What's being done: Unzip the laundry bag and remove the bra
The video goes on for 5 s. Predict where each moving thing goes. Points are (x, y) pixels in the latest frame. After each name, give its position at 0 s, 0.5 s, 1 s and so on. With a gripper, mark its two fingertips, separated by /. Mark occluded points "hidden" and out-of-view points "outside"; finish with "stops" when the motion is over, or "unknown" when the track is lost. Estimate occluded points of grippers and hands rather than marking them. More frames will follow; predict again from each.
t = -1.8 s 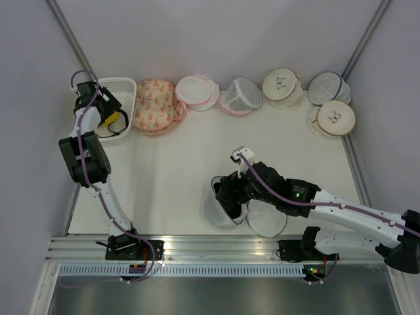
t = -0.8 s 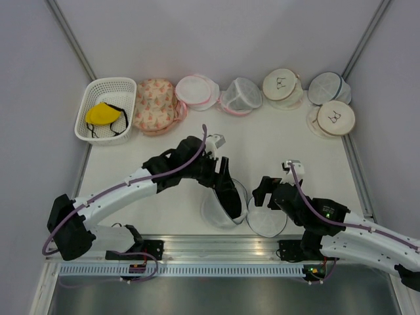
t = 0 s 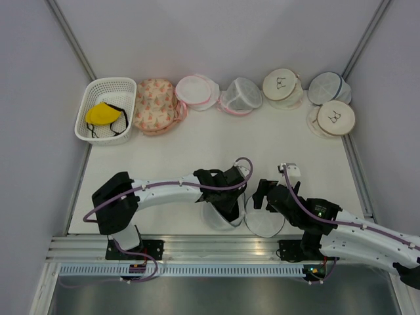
white mesh laundry bag with blue-grey rim: (240, 209) (240, 211) (241, 213) (239, 212) (232, 202) (228, 200) (227, 202) (228, 200) (239, 202) (243, 204) (243, 206)
black bra: (227, 204) (227, 205) (228, 205) (226, 204) (224, 195) (223, 190) (219, 193) (219, 196) (227, 183) (176, 126) (149, 95)
robot's left gripper: (225, 205)/(231, 209) (227, 210)/(227, 210) (225, 210)/(240, 220) (232, 216)/(232, 216) (236, 189)/(239, 191) (231, 191)/(231, 191) (229, 193)/(230, 193) (227, 194)/(227, 194) (220, 182)/(220, 182) (168, 113)/(168, 113) (143, 80)/(144, 80)
robot's right gripper: (254, 196)/(276, 196) (253, 196)/(275, 197) (253, 197)/(275, 197) (253, 197)/(275, 197) (253, 197)/(275, 198) (250, 198)/(271, 198) (233, 201)/(252, 197) (242, 196)/(242, 196) (258, 200)/(258, 200) (258, 203)/(258, 203) (255, 206)/(255, 206)

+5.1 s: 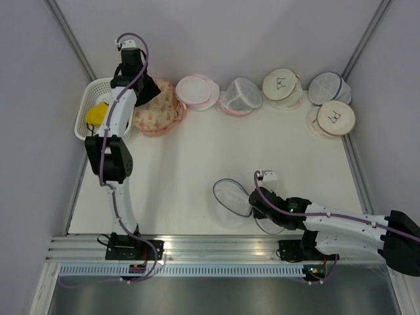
white mesh laundry bag with blue-grey rim: (243, 207) (230, 206) (228, 206) (224, 198) (223, 198) (222, 197) (220, 198) (230, 187) (234, 177) (225, 175) (222, 178)
black bra: (145, 90) (109, 107) (114, 106) stops
robot's left gripper: (138, 78)/(139, 78) (93, 97)/(99, 93) (116, 119)/(132, 108) (166, 139)/(185, 132) (169, 164)/(187, 163) (166, 178)/(184, 177) (166, 181)/(183, 180) (166, 182)/(183, 180) (163, 185)/(181, 184) (158, 187)/(177, 184) (160, 186)/(178, 184)
robot's right gripper: (254, 207)/(254, 207) (238, 205)/(238, 205) (236, 204)/(236, 204) (237, 198)/(259, 197) (258, 203)/(278, 211) (258, 205)/(264, 208) (258, 206)/(258, 206) (277, 178)/(277, 178) (263, 163)/(263, 163) (232, 179)/(232, 179) (211, 199)/(235, 192)

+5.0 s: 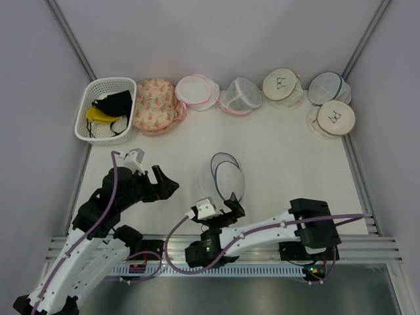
white mesh laundry bag with blue-grey rim: (222, 178) (222, 178) (222, 178) (222, 178) (223, 178) (251, 175) (280, 173) (316, 181) (324, 198) (327, 205) (327, 205)
robot's left gripper: (159, 186)/(178, 184) (183, 182)/(200, 183) (203, 180)/(221, 187) (203, 175)/(222, 182) (207, 175)/(226, 182) (231, 178)/(231, 178) (269, 176)/(269, 176) (313, 188)/(313, 188) (309, 203)/(316, 204) (256, 160)/(272, 168) (217, 163)/(234, 170)
robot's right gripper: (211, 199)/(234, 192) (245, 190)/(270, 185) (244, 193)/(268, 191) (242, 198)/(265, 196) (242, 199)/(265, 197) (248, 195)/(270, 195) (253, 183)/(276, 185) (257, 181)/(280, 182) (256, 181)/(280, 182) (266, 183)/(290, 187) (275, 202)/(275, 202)

